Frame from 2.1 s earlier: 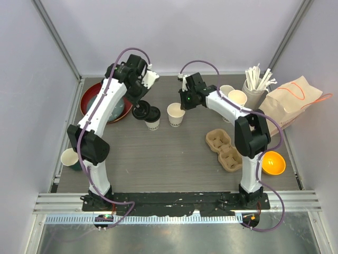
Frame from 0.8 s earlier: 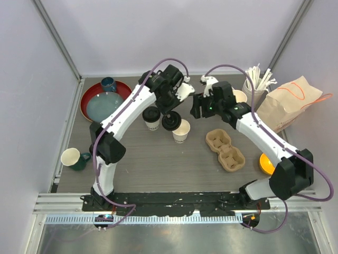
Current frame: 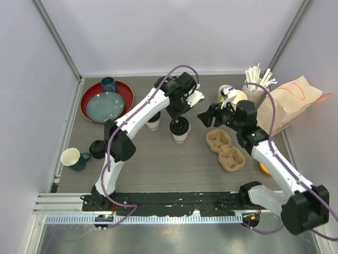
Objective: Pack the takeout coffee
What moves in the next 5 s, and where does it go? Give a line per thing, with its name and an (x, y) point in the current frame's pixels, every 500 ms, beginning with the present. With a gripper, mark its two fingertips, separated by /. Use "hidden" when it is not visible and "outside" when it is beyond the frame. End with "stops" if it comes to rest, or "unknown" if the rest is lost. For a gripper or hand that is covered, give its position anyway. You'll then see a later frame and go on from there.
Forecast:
robot's left gripper: (175, 120)/(175, 120) (170, 125)/(170, 125) (170, 122)/(170, 122) (172, 123)/(172, 123) (174, 126)/(174, 126) (173, 124)/(173, 124) (174, 124)/(174, 124) (175, 124)/(175, 124) (176, 122)/(176, 122) (173, 123)/(173, 123) (172, 121)/(172, 121)
robot's right gripper: (198, 115)/(207, 111) (183, 117)/(194, 112) (182, 117)/(191, 114) (183, 119)/(193, 116) (182, 120)/(190, 118) (182, 121)/(188, 119) (183, 121)/(188, 120) (184, 121)/(189, 120) (182, 119)/(187, 118) stops

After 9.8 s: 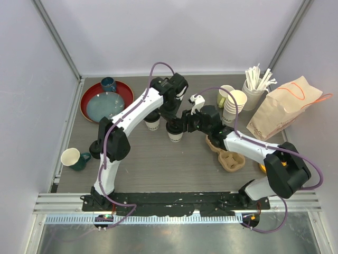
robot's left gripper: (169, 121)/(169, 121) (169, 121)/(169, 121) (170, 122)/(170, 122) (171, 123)/(171, 123) (171, 125)/(171, 125) (172, 122)/(172, 122) (171, 121)/(173, 122) (169, 117)/(175, 118) (160, 110)/(170, 112) (144, 107)/(154, 108) (144, 108)/(154, 109)
robot's right gripper: (177, 123)/(184, 120) (178, 121)/(182, 120) (180, 122)/(183, 121) (182, 124)/(184, 123) (183, 124)/(185, 123) (183, 124)/(186, 124) (182, 125)/(187, 123) (181, 126)/(189, 123) (176, 125)/(188, 117) (169, 133)/(180, 121) (169, 130)/(178, 119)

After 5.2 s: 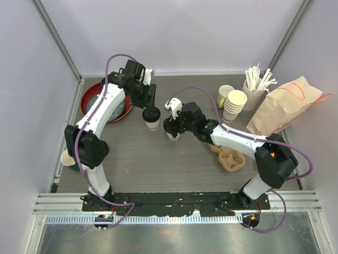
white paper cup: (172, 129) (176, 124) (178, 117) (179, 110) stops
black cup lid: (172, 124) (176, 119) (178, 113) (179, 105) stops
paper bag with orange handles: (284, 108) (284, 108) (284, 108) (284, 108) (284, 108) (284, 108) (284, 108) (284, 108) (284, 108) (291, 103) (304, 71)
robot's left gripper: (144, 107)/(154, 109) (143, 107)/(153, 108) (142, 107)/(152, 108) (141, 107)/(151, 109) (141, 109)/(150, 111) (141, 109)/(150, 111) (140, 109)/(150, 112) (137, 115)/(147, 117) (135, 115)/(146, 118) stops
robot's right gripper: (168, 129)/(178, 118) (172, 122)/(183, 114) (174, 114)/(186, 107) (175, 106)/(187, 100) (173, 106)/(187, 98) (174, 104)/(188, 96) (178, 95)/(194, 86) (246, 75)/(269, 79) (269, 90)/(284, 95) (283, 93)/(284, 93) (324, 69)/(324, 69)

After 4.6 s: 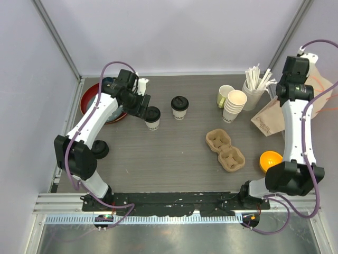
paper bag with orange handles: (293, 101) (308, 60) (210, 59) (150, 90) (139, 136) (137, 155) (135, 150) (134, 145) (133, 142) stops
robot's left gripper: (135, 115)/(145, 118) (132, 114)/(143, 117) (109, 108)/(121, 109) (90, 109)/(103, 107) (89, 109)/(103, 107) (91, 109)/(105, 107) (93, 109)/(106, 108) (93, 110)/(106, 108) (93, 110)/(107, 109) (94, 108)/(107, 108) (105, 98)/(116, 109)
robot's right gripper: (291, 90)/(291, 90) (330, 55)/(330, 56) (217, 33)/(217, 33) (163, 88)/(163, 88) (150, 141)/(150, 141) (151, 146)/(151, 146) (149, 144)/(149, 144) (147, 141)/(147, 141) (148, 153)/(146, 140) (145, 126)/(157, 106) (202, 122)/(219, 121)

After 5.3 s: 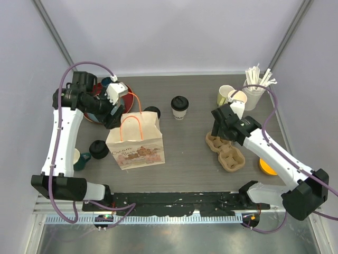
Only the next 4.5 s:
cardboard cup carrier: (225, 150) (225, 150) (225, 150) (226, 145) (221, 145) (219, 146) stops
robot's left gripper: (112, 113)/(121, 125) (121, 124)/(125, 130) (122, 125)/(125, 129) (121, 123)/(124, 128) stops
robot's right gripper: (218, 132)/(233, 136) (222, 145)/(235, 151) (223, 146)/(230, 150) (224, 142)/(231, 145) (216, 142)/(224, 144) (199, 138)/(214, 134) (199, 143)/(204, 137) (201, 145)/(204, 140) (201, 144)/(203, 141) (201, 142)/(201, 142)

